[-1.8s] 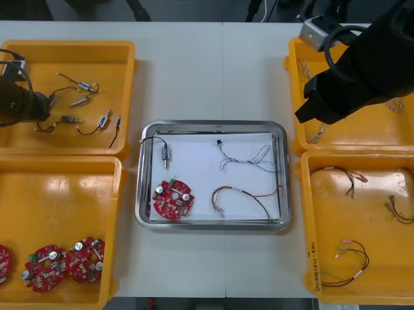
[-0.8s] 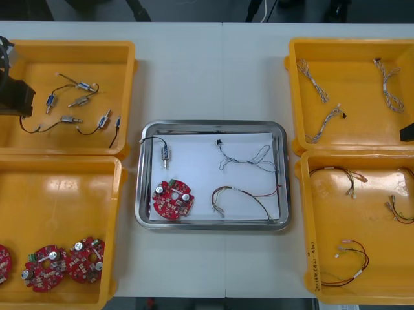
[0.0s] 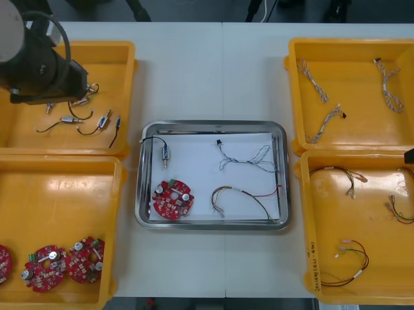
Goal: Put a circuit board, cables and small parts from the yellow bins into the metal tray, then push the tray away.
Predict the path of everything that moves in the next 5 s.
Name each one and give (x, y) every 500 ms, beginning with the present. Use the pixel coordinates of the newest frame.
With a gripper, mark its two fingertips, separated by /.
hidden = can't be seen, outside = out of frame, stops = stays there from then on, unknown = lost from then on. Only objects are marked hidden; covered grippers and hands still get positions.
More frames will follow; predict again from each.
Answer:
small silver solenoid with black wire: (69, 87) (127, 109) (170, 142) (179, 151) (180, 153) stops
left gripper: (75, 85)/(68, 90) (133, 108)/(125, 112) (175, 140)/(167, 144) (182, 150)/(175, 152) (184, 152)/(177, 154) (186, 147)/(173, 152) (179, 131)/(165, 140) (155, 109)/(147, 124) (106, 91)/(107, 111) (64, 110)/(68, 130) (21, 130)/(29, 149)
right gripper: (405, 158)/(413, 142) (406, 160)/(413, 143) (405, 160)/(413, 143) (404, 161)/(413, 143) (404, 161)/(413, 143) (404, 161)/(413, 143) (404, 161)/(413, 143) (404, 161)/(413, 143) (400, 160)/(409, 142) (379, 154)/(387, 135) (359, 148)/(366, 129)

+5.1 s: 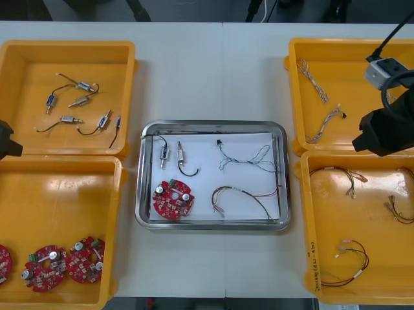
left gripper: (13, 134)/(21, 153) (1, 140)/(10, 160) stops
right gripper: (354, 147)/(362, 127) (290, 147)/(293, 129) (228, 169)/(231, 153) (216, 204)/(218, 188) (218, 221)/(219, 205) (216, 228)/(217, 212) (214, 229)/(215, 213) (214, 232)/(216, 216) (215, 233)/(217, 219) (215, 229)/(216, 222) (215, 227)/(216, 222)

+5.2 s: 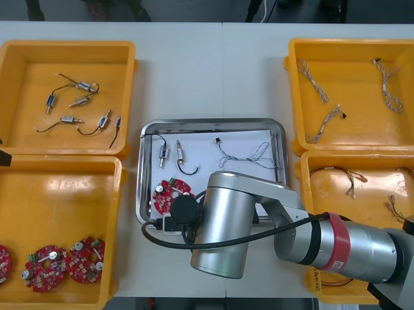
small silver solenoid with black wire: (180, 154) (180, 140) (183, 125) (185, 108) (187, 93) (187, 80) (187, 72) (186, 66) (184, 64) stops
metal tray: (212, 172) (213, 156) (216, 138) (216, 120) (217, 105) (216, 92) (216, 84) (214, 78) (213, 76) stops
round red circuit board: (173, 198) (174, 182) (178, 165) (180, 146) (181, 130) (181, 115) (180, 106) (179, 99) stops
small blue solenoid with black wire: (162, 150) (163, 137) (166, 121) (168, 104) (170, 90) (171, 76) (171, 68) (170, 62) (168, 61) stops
twisted grey-white cable: (247, 157) (246, 141) (248, 124) (248, 107) (248, 94) (247, 81) (246, 74) (245, 68) (243, 66) stops
red, yellow and black cable: hidden hidden (245, 159) (244, 140) (244, 125) (243, 111) (242, 104) (241, 97) (240, 95) stops
right gripper: (215, 226)/(215, 222) (216, 207)/(217, 203) (220, 187)/(220, 183) (219, 168)/(219, 163) (219, 151)/(219, 146) (219, 136)/(219, 131) (218, 127)/(218, 122) (217, 119)/(217, 115) (216, 117)/(216, 113) (215, 116)/(216, 110) (214, 121)/(216, 108)

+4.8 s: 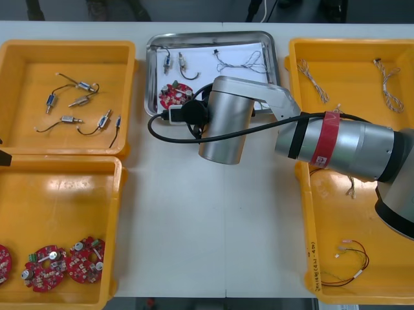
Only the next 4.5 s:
right gripper: (215, 119)/(216, 108) (213, 125)/(215, 109) (211, 129)/(214, 112) (231, 127)/(236, 109) (293, 106)/(302, 87) (356, 85)/(367, 66) (400, 123)/(412, 103) (404, 143)/(413, 125) (403, 148)/(413, 130) (403, 149)/(413, 131)

